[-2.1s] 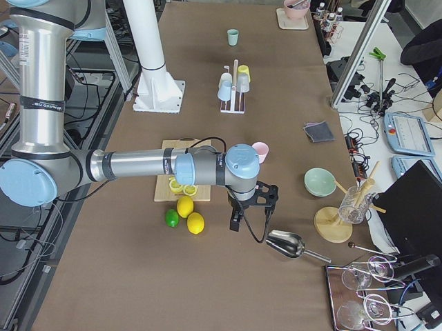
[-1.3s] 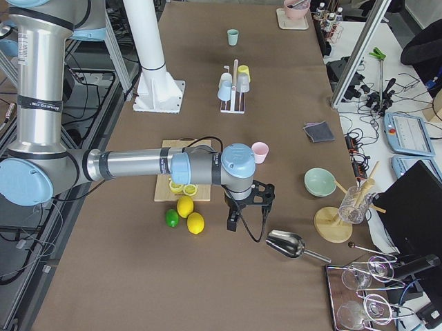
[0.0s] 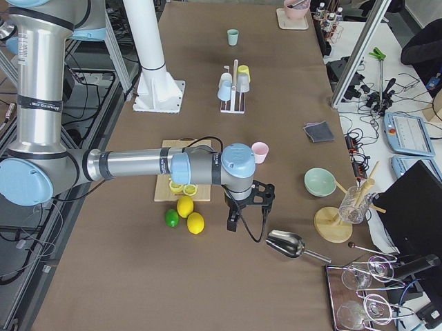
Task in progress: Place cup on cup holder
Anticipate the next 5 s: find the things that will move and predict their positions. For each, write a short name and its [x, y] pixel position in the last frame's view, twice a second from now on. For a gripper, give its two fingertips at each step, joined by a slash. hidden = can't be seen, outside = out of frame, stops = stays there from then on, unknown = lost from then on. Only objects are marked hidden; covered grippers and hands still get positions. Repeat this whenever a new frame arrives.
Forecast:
robot's left gripper: outside outside outside/[255, 1] [257, 10]/[254, 17] [253, 21]/[250, 28] [251, 24]/[247, 31] [249, 27]/[243, 34] [248, 31]/[239, 37] [244, 31]/[235, 37] stops
robot's right gripper: [240, 203]/[234, 227] [240, 202]/[235, 226] [240, 202]/[234, 225] [253, 183]/[252, 205] [265, 155]/[269, 174] [276, 137]/[281, 154] [280, 133]/[284, 149] [281, 139]/[284, 154] [283, 142]/[288, 158] [282, 144]/[287, 160] [279, 146]/[282, 162]

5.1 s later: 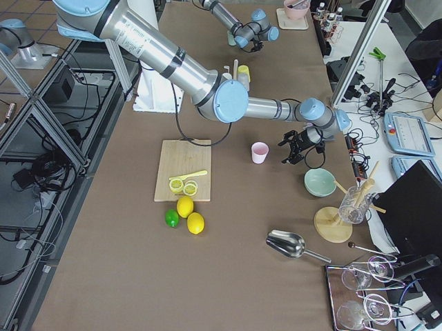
mint green cup: [233, 37] [233, 37] [233, 37] [233, 37] [233, 37] [233, 37] hidden hidden hidden [250, 35] [250, 37]
robot's left gripper: [243, 33]/[234, 37] [240, 32]/[232, 37] [238, 33]/[229, 38] [238, 32]/[229, 37] [237, 32]/[229, 37] [236, 32]/[228, 36] [235, 32]/[228, 36] [236, 32]/[230, 35] [243, 28]/[237, 31] [249, 30]/[243, 34] [252, 36]/[246, 40]
robot's right gripper: [278, 145]/[282, 161] [273, 144]/[277, 159] [269, 143]/[275, 158] [265, 142]/[271, 157] [261, 145]/[269, 158] [260, 148]/[268, 161] [259, 147]/[268, 160] [257, 147]/[265, 160] [255, 148]/[263, 161] stops

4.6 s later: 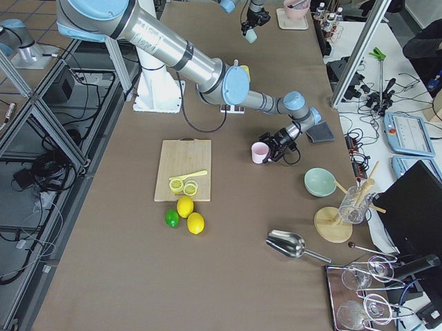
pink cup: [260, 152] [260, 152] [260, 152] [260, 152] [264, 149] [271, 144] [283, 133] [287, 127] [284, 115] [281, 103] [278, 90]
mint green cup: [250, 35] [250, 38] [247, 39] [243, 39] [231, 43] [222, 47] [224, 51] [227, 55] [227, 61] [227, 66] [227, 72]
robot's left gripper: [250, 31]/[244, 35] [251, 37]/[245, 40] [248, 38]/[241, 41] [245, 39]/[237, 41] [234, 44]/[226, 47] [224, 48]/[217, 53] [227, 52]/[220, 57] [230, 55]/[223, 61] [231, 57]/[225, 63] [231, 60]/[225, 65] [231, 59]/[222, 66]
robot's right gripper: [254, 149]/[262, 162] [254, 149]/[262, 162] [254, 149]/[262, 162] [254, 152]/[261, 162] [256, 151]/[262, 161] [265, 144]/[271, 154] [278, 132]/[285, 142] [283, 126]/[290, 136] [287, 117]/[294, 127] [285, 104]/[292, 114] [280, 83]/[288, 93]

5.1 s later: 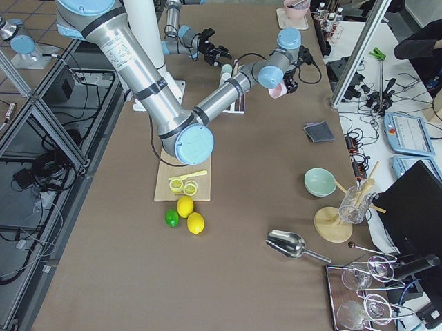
pink cup: [278, 89] [278, 83] [278, 78] [275, 76] [273, 75] [266, 73] hidden hidden hidden hidden [249, 70]
robot's left gripper: [231, 59]/[221, 66] [231, 55]/[221, 61] [236, 34]/[224, 40] [245, 30]/[233, 38] [256, 29]/[248, 36] [260, 15]/[258, 22] [253, 2]/[255, 8] outside outside stops
robot's right gripper: [280, 82]/[288, 91] [279, 72]/[289, 80] [278, 67]/[289, 74] [275, 68]/[287, 74] [270, 66]/[281, 72] [264, 60]/[276, 66] [256, 59]/[267, 65] [250, 60]/[262, 66] [249, 61]/[260, 66] [249, 61]/[260, 67] [246, 64]/[257, 69]

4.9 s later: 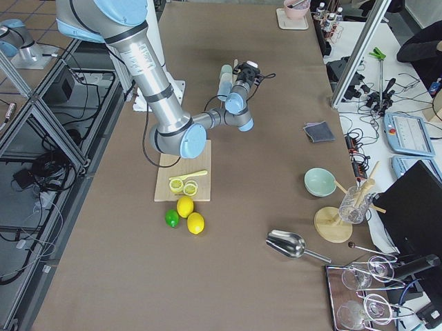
pink cup: [249, 70] [248, 72] [247, 75] [246, 77] [245, 79] hidden hidden hidden hidden hidden [242, 91]
robot's right gripper: [246, 63]/[257, 69] [243, 66]/[254, 71] [243, 68]/[254, 73] [242, 71]/[253, 76] [242, 71]/[253, 76] [241, 72]/[252, 77] [241, 74]/[252, 79] [241, 72]/[256, 79] [249, 67]/[265, 75] [280, 71]/[295, 81] [289, 96]/[299, 108]

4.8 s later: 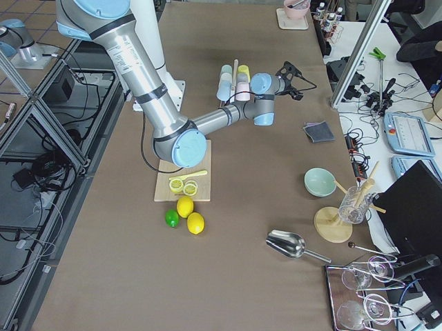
robot's right gripper: [289, 83]/[301, 94] [280, 110]/[288, 123] [260, 129]/[264, 144] [250, 145]/[252, 160] [240, 187]/[242, 206] [235, 211]/[236, 234] [236, 214]/[234, 239] [237, 216]/[234, 241] [240, 212]/[238, 237] stops

